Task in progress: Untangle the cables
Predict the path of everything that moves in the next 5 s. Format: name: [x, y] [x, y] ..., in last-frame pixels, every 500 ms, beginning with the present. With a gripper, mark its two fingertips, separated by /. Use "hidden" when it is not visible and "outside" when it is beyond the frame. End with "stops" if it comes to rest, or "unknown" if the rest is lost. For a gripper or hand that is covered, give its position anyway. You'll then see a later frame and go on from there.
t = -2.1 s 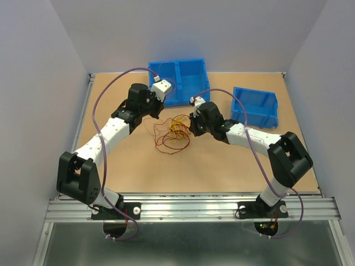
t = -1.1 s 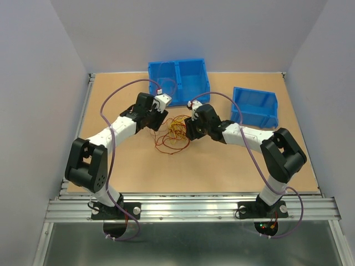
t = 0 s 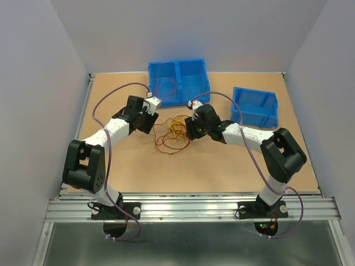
thin red wire: [154, 133] [155, 132] [155, 130] [155, 130] [154, 127] [149, 120] [142, 93] [146, 57] [157, 59] [165, 82] [165, 88]
robot's left gripper: [142, 123]/[151, 128] [142, 128]/[151, 135] [137, 125]/[146, 131] [140, 124]/[148, 129] [144, 121]/[146, 122] [142, 121]/[142, 121] [129, 82]/[129, 82] [134, 35]/[134, 35] [150, 41]/[150, 41] [160, 77]/[160, 77] [152, 79]/[162, 82]
robot's right gripper: [186, 135]/[192, 132] [186, 135]/[192, 132] [186, 135]/[192, 132] [186, 135]/[192, 132] [186, 135]/[192, 132] [186, 135]/[191, 132] [186, 135]/[191, 132] [186, 135]/[192, 132] [186, 133]/[192, 130] [186, 130]/[192, 127] [183, 127]/[192, 123]

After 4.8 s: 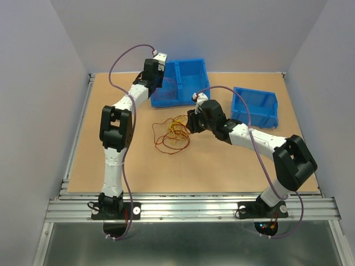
thick red cable: [171, 136] [171, 136] [171, 136] [171, 136] [170, 137] [164, 129] [154, 106] [179, 120] [187, 125] [186, 116] [182, 112]
thin yellow wire: [177, 130] [177, 130] [177, 130] [177, 130] [177, 130] [167, 126] [148, 116] [174, 145] [179, 152] stops
thick red cable: [175, 136] [175, 136] [175, 136] [175, 136] [175, 136] [166, 137] [145, 127] [170, 151] [177, 158] [176, 155] [175, 155]
thick yellow cable: [177, 128] [177, 128] [177, 128] [177, 128] [177, 128] [166, 125] [146, 114] [172, 145] [178, 152] stops
thin red wire: [177, 132] [177, 132] [177, 132] [177, 132] [177, 132] [167, 129] [149, 119] [174, 147] [179, 154] stops
robot's left gripper: [155, 79]/[160, 81] [144, 74]/[161, 79] [145, 87]/[162, 95] [145, 109]/[159, 119] [152, 125]/[154, 127] [154, 115]/[154, 115] [145, 63]/[145, 63] [177, 83]/[177, 83] [194, 98]/[194, 98] [191, 82]/[191, 82] [184, 77]/[184, 77]
robot's right gripper: [186, 126]/[192, 124] [180, 135]/[188, 131] [180, 131]/[180, 131] [181, 127]/[186, 124] [178, 131]/[187, 126] [177, 132]/[185, 127] [176, 127]/[185, 119] [182, 133]/[191, 119] [181, 132]/[190, 117] [175, 136]/[182, 124] [169, 127]/[179, 119]

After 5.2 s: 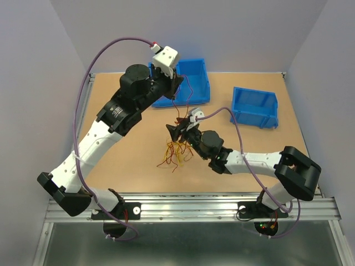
thick red cable: [181, 112] [179, 110] [190, 114] [205, 119] [205, 118] [197, 117] [192, 99] [210, 79] [237, 70] [265, 61] [278, 68]
thin yellow wire: [178, 151] [176, 150] [183, 149] [190, 158] [191, 159] [192, 160] [188, 156] [185, 158] [187, 160] [189, 163] [190, 165]
thick red cable: [175, 155] [171, 152] [178, 151] [185, 159] [186, 160] [186, 163] [184, 158] [184, 159] [185, 162] [187, 166] [187, 167]
thick yellow cable: [177, 152] [174, 151] [180, 152] [188, 159] [189, 160] [190, 161] [186, 158] [184, 159] [185, 160] [186, 162] [187, 163]
thin red wire: [179, 153] [178, 151] [182, 150] [189, 158] [190, 159] [191, 161] [187, 157] [185, 158] [186, 162] [188, 166] [189, 167]
robot's left gripper: [183, 77]/[183, 77] [177, 75]/[177, 75] [154, 92]/[168, 102] [172, 121]/[176, 139] [187, 128]/[191, 147] [199, 135]/[200, 150] [198, 125]/[200, 137] [199, 138]/[201, 149] [187, 122]/[193, 134] [169, 109]/[178, 120] [168, 108]/[178, 120]
robot's right gripper: [167, 123]/[176, 118] [173, 116]/[173, 116] [188, 116]/[188, 116] [194, 119]/[194, 119] [195, 119]/[195, 119] [185, 124]/[185, 124] [175, 107]/[175, 107] [224, 43]/[224, 43] [268, 41]/[268, 41] [266, 42]/[266, 42] [266, 58]/[266, 58]

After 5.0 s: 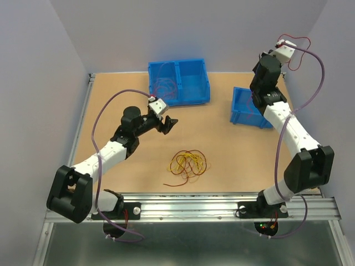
thick red cable: [278, 68] [260, 90] [263, 99] [298, 89] [282, 89] [271, 96] [267, 102] [259, 103] hidden hidden [256, 105]
robot's right gripper: [266, 58]/[266, 58] [258, 79]/[258, 79] [274, 90]/[274, 90] [298, 76]/[298, 76] [284, 78]/[284, 78] [266, 91]/[266, 91] [257, 101]/[257, 101] [249, 101]/[249, 101] [242, 98]/[245, 102] [244, 95]/[250, 104] [210, 100]/[225, 104]

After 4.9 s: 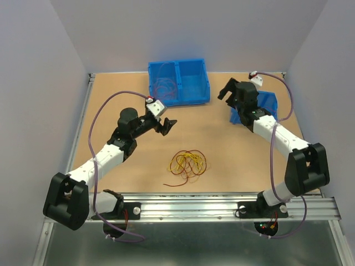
thin yellow wire: [190, 165] [190, 165] [190, 165] [191, 154] [195, 126] [195, 95] [193, 74] [194, 61] [188, 35] [212, 32] [192, 69]
thick red cable: [187, 167] [187, 167] [187, 167] [188, 165] [190, 161] [190, 160] [192, 153] [195, 144] [197, 140] [194, 134] [190, 131]
thick yellow cable: [187, 163] [187, 163] [187, 163] [187, 162] [186, 160] [186, 160] [189, 152] [191, 143] [191, 141] [188, 135] [184, 132]
thin red wire: [189, 167] [189, 167] [189, 167] [189, 165] [190, 158] [191, 153] [193, 142] [194, 133] [194, 130] [187, 125] [185, 124]
robot's left gripper: [165, 107]/[177, 120] [168, 109]/[178, 126] [174, 116]/[182, 134] [175, 118]/[182, 136] [175, 118]/[182, 135] [175, 117]/[182, 135] [183, 125]/[189, 141] [194, 118]/[199, 130] [197, 122]/[197, 122] [180, 116]/[180, 116] [179, 110]/[179, 110]
robot's right gripper: [221, 91]/[236, 99] [203, 148]/[214, 146] [201, 165]/[210, 162] [206, 160]/[206, 160] [205, 112]/[205, 112] [210, 74]/[210, 74] [208, 43]/[208, 43] [206, 40]/[206, 40] [204, 30]/[204, 30] [223, 27]/[223, 27] [205, 57]/[205, 57]

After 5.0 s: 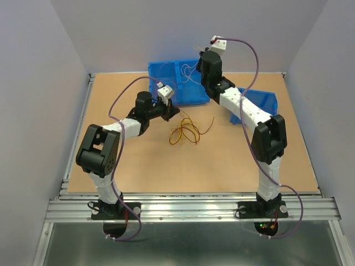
thin yellow wire: [192, 69] [192, 81] [192, 88] stops
thick red cable: [190, 131] [188, 129] [188, 129] [185, 131] [180, 139] [184, 146] [182, 147] [180, 148] [180, 148] [178, 145] [176, 141]
thick yellow cable: [184, 132] [183, 131] [183, 131] [180, 132] [179, 137] [185, 143] [182, 143] [178, 145] [175, 146] [176, 143] [176, 139]
thin red wire: [185, 124] [183, 123] [183, 123] [181, 125] [180, 127] [186, 129] [184, 129] [181, 129] [179, 126] [179, 118] [179, 110]
robot's left gripper: [179, 110]/[179, 110] [177, 109]/[177, 109] [176, 110]/[176, 110] [176, 111]/[176, 111] [185, 119]/[185, 119] [188, 122]/[188, 122] [185, 120]/[185, 120] [186, 122]/[186, 122] [185, 108]/[185, 108] [162, 32]/[162, 32] [182, 93]/[182, 93]
robot's right gripper: [205, 57]/[205, 57] [204, 72]/[204, 72] [196, 81]/[206, 81] [190, 106]/[200, 105] [187, 121]/[197, 119] [196, 114]/[207, 113] [190, 120]/[198, 118] [180, 126]/[189, 122] [175, 134]/[183, 129] [175, 136]/[184, 133] [193, 112]/[208, 110]

